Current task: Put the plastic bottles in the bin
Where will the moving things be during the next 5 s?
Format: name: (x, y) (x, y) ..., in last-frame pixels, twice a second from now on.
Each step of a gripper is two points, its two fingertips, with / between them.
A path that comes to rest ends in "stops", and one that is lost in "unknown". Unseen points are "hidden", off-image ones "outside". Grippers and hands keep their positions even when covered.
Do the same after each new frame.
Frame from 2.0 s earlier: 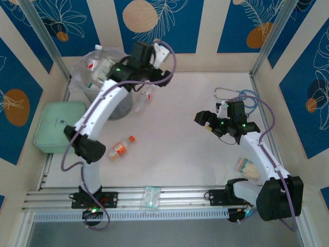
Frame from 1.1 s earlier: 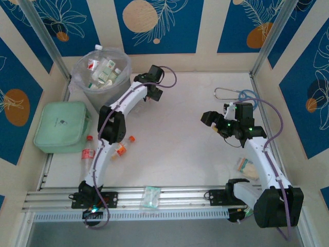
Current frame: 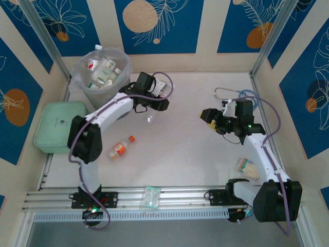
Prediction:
grey bin with plastic liner: (103, 84) (103, 84) (103, 84) (103, 84) (103, 84) (103, 84) (104, 84) (114, 84) (141, 92) (164, 104) (173, 110)
ribbed water bottle with white cap: (157, 104) (174, 113) (178, 119) (179, 119) (186, 121) (192, 123) (195, 125) (196, 125) (196, 112) (187, 99) (176, 96)
robot's left gripper: (159, 102)/(166, 105) (175, 112)/(180, 117) (182, 118)/(185, 122) (183, 116)/(187, 122) (153, 75)/(168, 84) (68, 58)/(82, 55) (72, 72)/(82, 68) (84, 74)/(89, 73) (120, 78)/(124, 78) (144, 86)/(149, 87) (154, 91)/(158, 92)
robot's right gripper: (200, 116)/(208, 123) (188, 106)/(195, 111) (189, 104)/(195, 108) (192, 103)/(195, 105) (203, 103)/(206, 105) (208, 108)/(211, 110) (210, 110)/(213, 112) (210, 110)/(213, 112) (211, 101)/(214, 103) (216, 75)/(219, 75) (190, 82)/(194, 82)

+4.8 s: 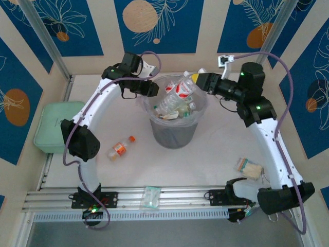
ribbed water bottle with white cap: (178, 94) (174, 99) (170, 103) (175, 107) (176, 111) stops
bottle with orange cap and label: (120, 148) (120, 148) (120, 148) (120, 148) (120, 148) (120, 148) (121, 149) (123, 150) (126, 141) (141, 110) (156, 78)
robot's left gripper: (154, 91)/(158, 93) (154, 89)/(159, 90) (153, 86)/(162, 88) (142, 65)/(159, 72) (110, 104)/(128, 108) (113, 131)/(130, 132) (115, 143)/(132, 144) (116, 150)/(128, 150) (118, 138)/(126, 138) (113, 72)/(122, 74) (150, 77)/(156, 79)
robot's right gripper: (195, 76)/(198, 76) (186, 93)/(190, 93) (178, 90)/(182, 90) (182, 91)/(193, 90) (186, 95)/(193, 95) (176, 98)/(182, 98) (194, 85)/(206, 88) (196, 89)/(207, 92) (197, 89)/(209, 92) (200, 92)/(212, 95) (205, 100)/(210, 101)

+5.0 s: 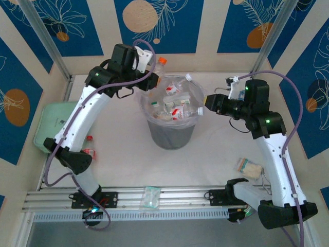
bottle with orange cap and label: (156, 78) (158, 84) (159, 88) stops
cola bottle with red cap: (88, 158) hidden hidden (88, 158) (88, 158) (88, 158) (88, 158) (89, 159) (91, 159) (94, 160) (99, 156)
robot's left gripper: (150, 77)/(156, 79) (158, 84)/(163, 86) (155, 84)/(168, 90) (149, 75)/(166, 84) (98, 97)/(119, 103) (83, 154)/(103, 147) (84, 154)/(103, 146) (91, 154)/(106, 145) (99, 145)/(117, 138) (82, 157)/(99, 147) (95, 158)/(105, 151)
robot's right gripper: (205, 100)/(210, 101) (193, 105)/(196, 105) (188, 105)/(191, 106) (194, 100)/(201, 101) (202, 96)/(209, 98) (206, 91)/(217, 96) (208, 92)/(218, 97) (208, 92)/(218, 97) (207, 92)/(217, 97) (207, 93)/(217, 98) (209, 94)/(219, 99)

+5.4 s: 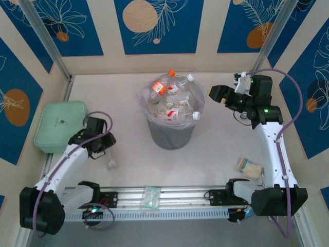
grey bin with plastic liner: (171, 111) (171, 111) (171, 111) (171, 111) (171, 111) (171, 111) (171, 111) (170, 110) (168, 110) (161, 107) (160, 107)
ribbed water bottle with white cap: (173, 114) (173, 114) (173, 114) (173, 114) (173, 114) (173, 114) (172, 114) (171, 112) (167, 108) (159, 102) (158, 99)
cola bottle with red cap: (107, 147) (125, 105) (146, 107) (157, 102) (174, 85) (192, 84) (211, 83) (220, 82) (216, 82) (225, 87) (200, 95)
robot's left gripper: (104, 145)/(111, 141) (124, 98)/(131, 99) (150, 103)/(155, 109) (160, 101)/(164, 107) (160, 87)/(170, 101) (186, 91)/(195, 110) (196, 105)/(200, 118) (194, 96)/(198, 104) (185, 87)/(191, 94) (177, 81)/(184, 86) (169, 72)/(177, 76)
robot's right gripper: (210, 91)/(220, 96) (189, 87)/(194, 86) (160, 86)/(168, 85) (162, 82)/(165, 81) (192, 61)/(195, 61) (260, 58)/(263, 61) (257, 65)/(259, 68) (254, 68)/(258, 70) (243, 67)/(247, 68) (250, 74)/(255, 76) (216, 78)/(219, 78)

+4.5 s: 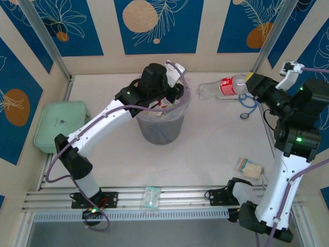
grey bin with plastic liner: (161, 107) (160, 107) (160, 107) (160, 107) (160, 107) (160, 107) (160, 107) (160, 107) (158, 107) (155, 106) (153, 106)
ribbed water bottle with white cap: (159, 102) (158, 99) (157, 98) (157, 97) (157, 97) (158, 96) (159, 96) (159, 95) (155, 94) stops
bottle with orange cap and label: hidden hidden hidden hidden hidden hidden (144, 85) (143, 85) (140, 84) (137, 83) (134, 82)
cola bottle with red cap: (225, 87) (200, 95) (182, 101) (172, 104) (169, 105) (169, 105) (169, 105) (167, 106) (162, 106) (160, 106) (159, 105)
robot's left gripper: (177, 81)/(184, 86) (169, 72)/(177, 76) (168, 72)/(178, 76) (166, 72)/(177, 76) (164, 72)/(178, 76) (163, 72)/(179, 76) (158, 65)/(175, 69) (148, 87)/(154, 88) (149, 89)/(150, 89) (145, 89)/(148, 89) (143, 84)/(152, 86)
robot's right gripper: (250, 74)/(254, 76) (217, 77)/(220, 78) (205, 76)/(208, 77) (187, 84)/(191, 84) (175, 90)/(179, 90) (178, 93)/(187, 94) (190, 86)/(200, 88) (185, 88)/(190, 89) (177, 85)/(182, 85) (173, 90)/(179, 90) (184, 85)/(196, 86)

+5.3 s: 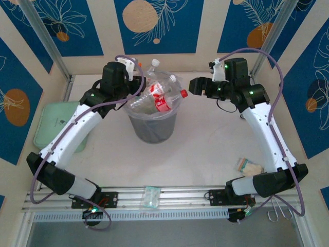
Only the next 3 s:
robot's left gripper: (136, 79)/(144, 80) (137, 86)/(145, 86) (113, 74)/(134, 77) (87, 119)/(106, 116) (94, 119)/(112, 119) (95, 119)/(113, 118) (96, 117)/(114, 116)
robot's right gripper: (190, 86)/(202, 88) (198, 88)/(209, 92) (203, 93)/(220, 97) (211, 110)/(229, 113) (209, 116)/(226, 118) stops

